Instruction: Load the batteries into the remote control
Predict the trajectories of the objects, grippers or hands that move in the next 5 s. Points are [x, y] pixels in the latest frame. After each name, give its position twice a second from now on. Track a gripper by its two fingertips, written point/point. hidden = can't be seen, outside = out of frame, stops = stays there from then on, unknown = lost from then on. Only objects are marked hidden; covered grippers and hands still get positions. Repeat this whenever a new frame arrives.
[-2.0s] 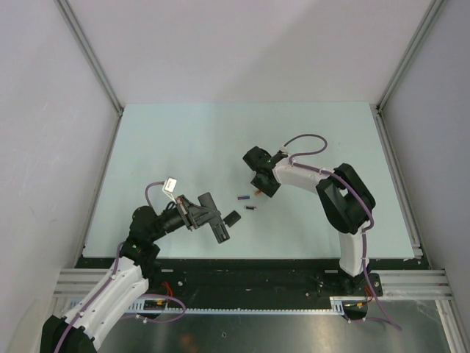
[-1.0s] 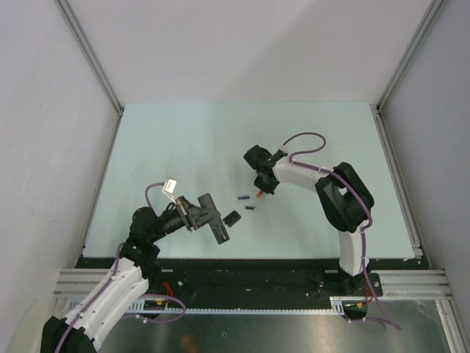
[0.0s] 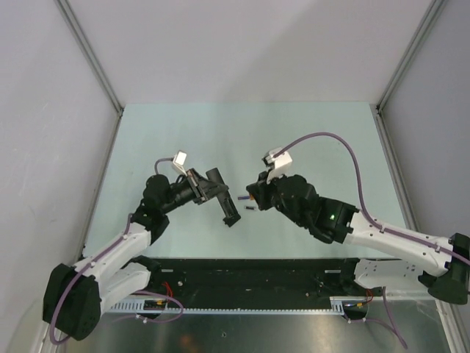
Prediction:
orange battery: [253, 196] [239, 202] [236, 203] [236, 204] [236, 204] [236, 206] [236, 208] [236, 210] [235, 211] [233, 211] [230, 210]
robot's right gripper: [249, 186]/[249, 186] [232, 195]/[232, 195] [230, 192]/[230, 192] [234, 194]/[234, 194] [232, 194]/[232, 194] [232, 196]/[232, 196] [232, 199]/[232, 199] [233, 204]/[233, 204] [233, 205]/[233, 205] [231, 206]/[231, 206] [228, 205]/[228, 205]

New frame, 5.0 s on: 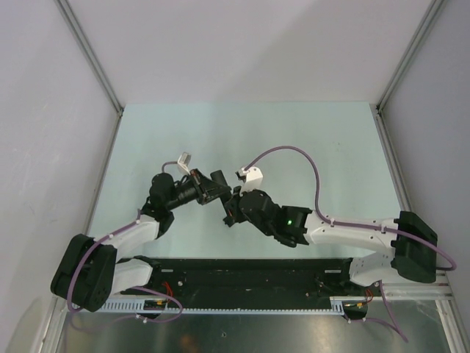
black remote control: [224, 195] [223, 193] [222, 193] [223, 190] [224, 187] [225, 185] [226, 185] [229, 187] [234, 190] stops
orange battery: [230, 210] [228, 208] [228, 207] [230, 204] [231, 201] [233, 199] [234, 199] [236, 201] [239, 205] stops
robot's left gripper: [230, 187]/[230, 186] [228, 185]/[229, 185] [228, 185]/[228, 184] [228, 183]/[229, 182] [229, 180]/[229, 179] [229, 177]/[229, 177] [231, 178]/[231, 177] [234, 180]/[234, 180] [240, 184]/[240, 184] stops
robot's right gripper: [228, 205]/[228, 205] [226, 204]/[226, 204] [224, 204]/[227, 203] [224, 206]/[232, 204] [223, 204]/[236, 201] [228, 199]/[244, 196] [237, 192]/[255, 188] [241, 185]/[258, 185] [236, 202]/[247, 206] [234, 202]/[240, 205] [235, 204]/[238, 206]

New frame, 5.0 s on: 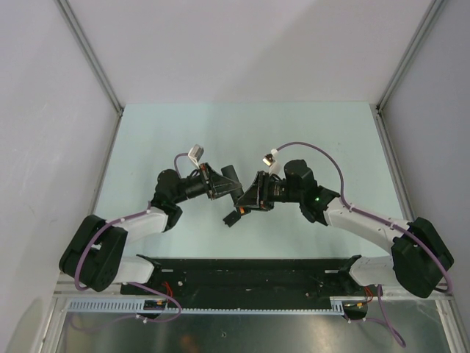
robot's right gripper: [235, 204]/[238, 206] [233, 205]/[235, 206] [230, 208]/[236, 210] [234, 195]/[243, 200] [249, 198]/[261, 200] [245, 204]/[258, 204] [244, 196]/[259, 193] [230, 206]/[245, 199] [229, 209]/[243, 202] [227, 209]/[239, 204] [227, 209]/[236, 205]

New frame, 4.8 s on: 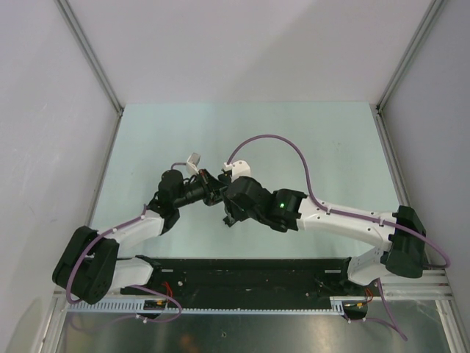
black remote control: [232, 196] [232, 196] [232, 196] [232, 196] [232, 196] [233, 196] [235, 190] stops
robot's left gripper: [237, 190]/[238, 190] [237, 191]/[238, 190] [237, 191]/[238, 190] [237, 192]/[238, 191] [237, 191]/[238, 190] [237, 191]/[238, 190] [241, 184]/[242, 184] [242, 181]/[242, 181] stops
robot's right gripper: [226, 210]/[237, 204] [229, 209]/[236, 206] [231, 208]/[235, 207] [230, 209]/[236, 206] [224, 209]/[237, 203] [238, 190]/[253, 186] [238, 197]/[250, 196] [233, 204]/[242, 204] [233, 203]/[236, 203] [232, 204]/[234, 203] [231, 201]/[239, 202]

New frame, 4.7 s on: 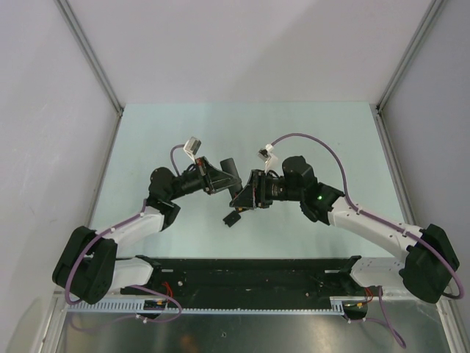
black remote control: [233, 185] [232, 191] [227, 198] [218, 204] [214, 206] stops
orange battery: [237, 203] [236, 208] [231, 214] [223, 220] [220, 222] stops
robot's left gripper: [241, 179]/[241, 179] [242, 183]/[242, 183] [234, 191]/[234, 191] [218, 196]/[218, 196] [218, 199]/[218, 199] stops
robot's right gripper: [230, 204]/[237, 203] [239, 192]/[249, 192] [252, 196]/[265, 195] [254, 209]/[265, 205] [251, 209]/[260, 204] [251, 209]/[258, 206] [249, 209]/[259, 204] [249, 208]/[258, 203] [248, 201]/[256, 197] [248, 205]/[256, 201] [248, 209]/[255, 205]

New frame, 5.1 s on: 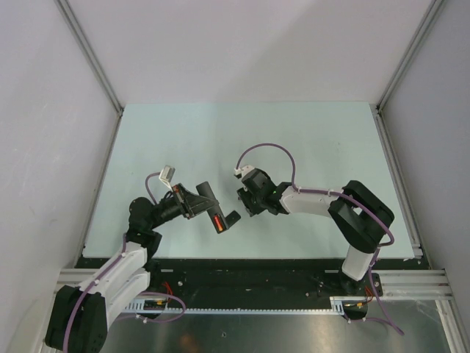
black remote control: [212, 207] [212, 208] [213, 209] [213, 209] [213, 209] [213, 209] [213, 209] [213, 208] [224, 198] [231, 195] [233, 196]
orange battery: [218, 224] [218, 225] [218, 225] [218, 225] [218, 225] [218, 225] [218, 225] [219, 224] [230, 214] [237, 211] [239, 212]
robot's left gripper: [217, 200]/[218, 200] [217, 201]/[217, 201] [217, 201]/[218, 201] [218, 201]/[218, 201] [218, 201]/[218, 201] [218, 201]/[218, 201] [218, 201]/[218, 201] [218, 201]/[218, 201] [230, 190]/[230, 190] [237, 189]/[237, 189] [239, 189]/[239, 189]
robot's right gripper: [248, 209]/[255, 205] [250, 210]/[252, 208] [260, 202]/[261, 202] [270, 200]/[271, 200] [269, 203]/[274, 202] [269, 206]/[276, 204] [270, 206]/[273, 205] [270, 206]/[271, 206] [258, 206]/[259, 206] [254, 218]/[255, 218] [248, 220]/[250, 220]

